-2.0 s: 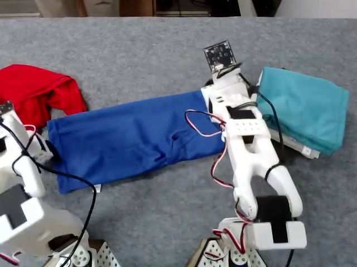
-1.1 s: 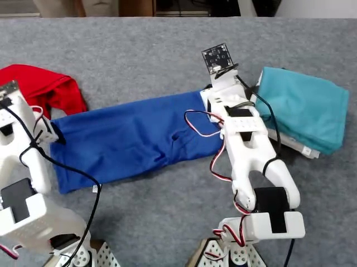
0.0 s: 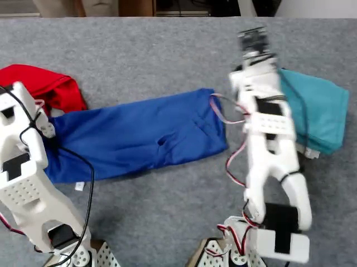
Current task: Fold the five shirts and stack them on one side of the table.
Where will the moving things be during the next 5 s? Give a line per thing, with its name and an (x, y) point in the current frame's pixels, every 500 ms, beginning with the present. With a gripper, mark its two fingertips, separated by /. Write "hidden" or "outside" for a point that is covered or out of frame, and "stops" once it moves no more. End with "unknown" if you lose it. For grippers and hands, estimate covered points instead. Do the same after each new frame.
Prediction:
blue shirt: (137, 137) (147, 135) (163, 132) (176, 129) (178, 128) (178, 129) (178, 130) (179, 127) stops
left gripper: (58, 149)/(54, 151) (92, 122)/(86, 125) (149, 117)/(144, 118) (199, 113)/(193, 114) (205, 112)/(198, 112) (134, 86)/(125, 90) (101, 105)/(93, 110) (100, 116)/(91, 120) (102, 119)/(93, 122) stops
right gripper: (235, 71)/(245, 75) (287, 58)/(298, 61) (300, 57)/(311, 61) (310, 57)/(321, 60) (303, 61)/(314, 64) (248, 92)/(259, 93) (205, 104)/(213, 100) (206, 100)/(213, 96) (205, 95)/(213, 91) (192, 108)/(200, 104) (195, 120)/(203, 116)

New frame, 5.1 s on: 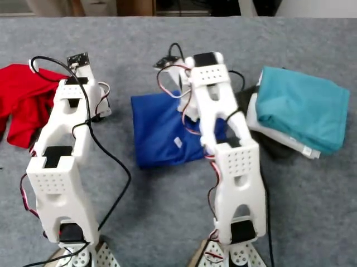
right gripper: (196, 122)/(204, 118) (218, 132)/(226, 129) (214, 120)/(221, 116) (208, 133)/(216, 129) (222, 147)/(230, 143) (225, 150)/(233, 146) (223, 150)/(231, 146) (229, 145)/(237, 141) (246, 151)/(255, 146) (261, 182)/(271, 179) (256, 186)/(267, 183)

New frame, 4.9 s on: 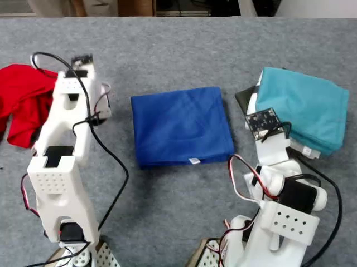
blue shirt: (182, 127) (182, 127) (182, 127) (182, 127) (182, 126) (182, 127) (182, 127) (181, 126) (180, 125) (180, 124) (195, 108)
left gripper: (102, 121)/(93, 125) (102, 99)/(94, 101) (143, 99)/(134, 100) (156, 109)/(143, 109) (155, 107)/(142, 107) (124, 85)/(110, 87) (83, 93)/(69, 96) (79, 104)/(65, 106) (81, 113)/(67, 116) (83, 124)/(67, 126) (83, 127)/(67, 130)
right gripper: (258, 188)/(268, 185) (247, 177)/(260, 176) (223, 154)/(239, 155) (220, 149)/(234, 152) (218, 146)/(232, 150) (228, 137)/(242, 140) (212, 141)/(228, 146) (204, 143)/(220, 146) (202, 140)/(212, 141) (203, 136)/(211, 137) (222, 105)/(229, 106)

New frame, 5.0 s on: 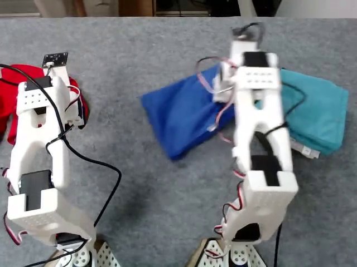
blue shirt: (195, 108) (258, 91) (290, 87) (302, 90) (304, 93) (310, 97) (306, 101) (306, 106) (306, 111) stops
left gripper: (83, 127)/(67, 130) (83, 127)/(67, 130) (83, 128)/(67, 131) (89, 128)/(74, 129) (99, 127)/(83, 129) (99, 127)/(83, 129) (99, 127)/(83, 129) (68, 120)/(53, 124) (36, 112)/(22, 120) (13, 119)/(3, 127) (4, 116)/(1, 120)
right gripper: (222, 105)/(229, 106) (286, 93)/(293, 94) (321, 93)/(328, 96) (341, 107)/(348, 110) (344, 113)/(350, 116) (351, 118)/(356, 122) (347, 125)/(355, 131) (315, 109)/(326, 113) (282, 93)/(296, 96) (235, 91)/(250, 92) (224, 89)/(238, 89)

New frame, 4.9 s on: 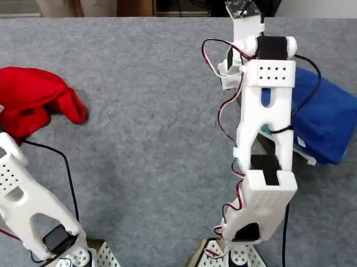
red shirt: (32, 102) (33, 103) (40, 107) (60, 121) (79, 129) (81, 130) (81, 129) (68, 132) (62, 135) (87, 131) (86, 136)
left gripper: (3, 121)/(0, 125) (7, 95)/(3, 99) (43, 82)/(38, 86) (93, 103)/(82, 105) (68, 89)/(57, 95) (74, 108)/(63, 116) (62, 123)/(56, 127) (13, 121)/(8, 125) (1, 153)/(0, 157) (3, 151)/(0, 157) outside
right gripper: (227, 89)/(242, 90) (210, 91)/(224, 89) (207, 90)/(221, 88) (214, 90)/(228, 88) (201, 95)/(215, 91) (169, 110)/(183, 104) (138, 143)/(153, 135) (137, 156)/(146, 149) (129, 137)/(134, 133) (145, 88)/(150, 85) (146, 89)/(154, 86)

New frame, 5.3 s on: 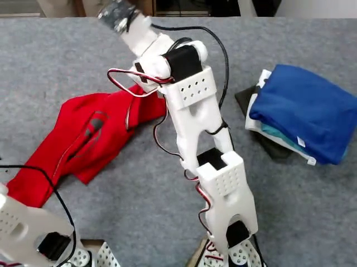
red shirt: (85, 139) (91, 139) (95, 139) (107, 147) (125, 159) (139, 164) (139, 164) (138, 165) (133, 160) stops
left gripper: outside (64, 118)/(40, 120) (80, 115)/(63, 121) (67, 127)/(59, 130) (53, 132)/(46, 136) (76, 122)/(66, 125) (111, 124)/(103, 128) (136, 132)/(130, 136) (122, 122)/(116, 124) (115, 118)/(110, 120) (115, 119)/(110, 121)
right gripper: (146, 90)/(156, 86) (108, 127)/(124, 120) (123, 140)/(135, 134) (145, 156)/(151, 152) (169, 180)/(176, 176) (191, 167)/(202, 162) (204, 149)/(219, 145) (207, 139)/(222, 137) (171, 131)/(187, 127) (164, 130)/(177, 126) (170, 132)/(180, 129)

